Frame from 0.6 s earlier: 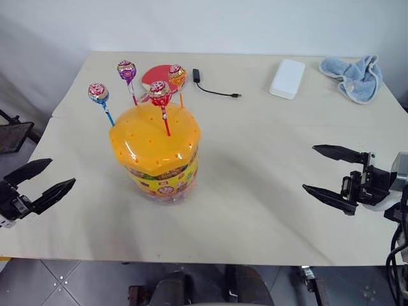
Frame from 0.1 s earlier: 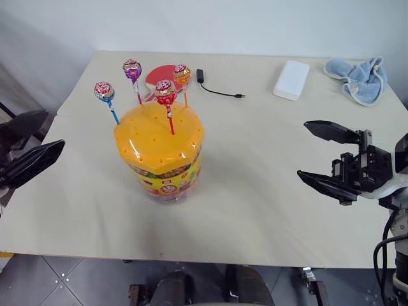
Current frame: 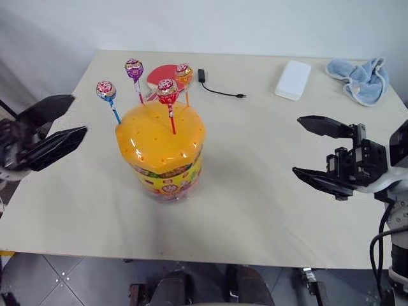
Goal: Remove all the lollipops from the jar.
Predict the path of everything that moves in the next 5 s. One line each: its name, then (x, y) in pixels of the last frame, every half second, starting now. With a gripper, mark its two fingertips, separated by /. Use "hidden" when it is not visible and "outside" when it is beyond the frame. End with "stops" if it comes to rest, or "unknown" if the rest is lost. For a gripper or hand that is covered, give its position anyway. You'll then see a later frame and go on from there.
blue lollipop: (106, 101) (71, 131) (36, 161) (30, 194) (67, 200) (80, 195) (85, 191) (85, 190) (87, 188) (94, 186) (95, 187)
purple lollipop: (133, 78) (133, 78) (133, 78) (133, 78) (133, 78) (133, 78) (135, 78) (112, 62) (80, 95) (94, 176) (103, 165)
left gripper: (75, 97)/(87, 128) (56, 128)/(64, 148) (37, 159)/(41, 168) (38, 193)/(41, 195) (64, 201)/(74, 203) (31, 157)/(49, 174) (136, 76)/(143, 95) (131, 68)/(133, 75) (97, 97)/(99, 100) (100, 180)/(102, 182) (85, 165)/(92, 174)
right gripper: (297, 119)/(292, 169) (284, 122)/(281, 172) (271, 124)/(271, 175) (258, 136)/(261, 185) (258, 145)/(261, 190) (291, 124)/(288, 170) (296, 102)/(287, 152) (295, 99)/(284, 149) (286, 102)/(278, 152) (272, 121)/(269, 168) (241, 127)/(239, 171)

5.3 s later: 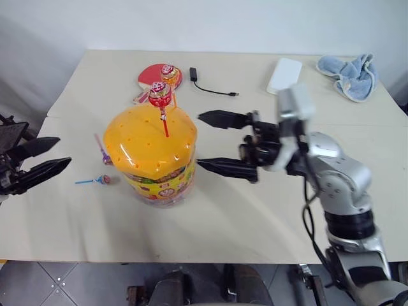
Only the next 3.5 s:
blue lollipop: (96, 180) (100, 164) stops
red lollipop: (168, 103) (161, 105) (223, 33) (291, 170) (288, 162) (284, 155) stops
orange lollipop: (180, 82) (180, 82) (180, 82) (180, 82) (179, 82) (178, 83) (205, 85) (281, 90)
left gripper: (61, 139)/(71, 159) (54, 150)/(64, 176) (52, 149)/(61, 177) (105, 149)/(109, 190) (84, 149)/(92, 185) (63, 150)/(74, 181) (65, 153)/(76, 185) (89, 157)/(96, 195)
right gripper: (198, 117)/(196, 161) (159, 102)/(152, 130) (208, 27)/(205, 32) (286, 168)/(284, 171) (242, 131)/(238, 140) (198, 95)/(191, 109) (205, 89)/(197, 98) (276, 95)/(273, 99)

